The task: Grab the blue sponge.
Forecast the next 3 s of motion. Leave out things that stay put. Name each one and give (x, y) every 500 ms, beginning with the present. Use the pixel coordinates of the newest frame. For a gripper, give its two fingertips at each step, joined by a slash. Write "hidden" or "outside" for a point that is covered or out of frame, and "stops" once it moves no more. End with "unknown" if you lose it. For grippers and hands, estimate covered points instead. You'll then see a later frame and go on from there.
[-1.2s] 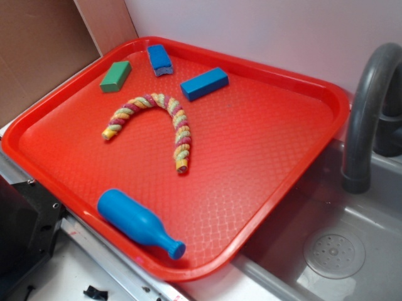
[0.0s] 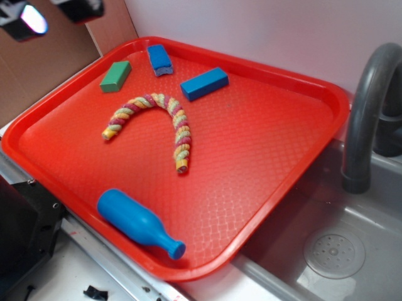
blue sponge: (160, 60) (160, 60) (160, 60) (160, 60) (161, 59) (140, 30) (119, 1)
robot's right gripper: (43, 28)/(88, 13) (104, 36)/(147, 18) (140, 53)/(178, 37) (150, 71)/(186, 60) (156, 70)/(183, 61) (146, 47)/(173, 41) (126, 11)/(155, 4)

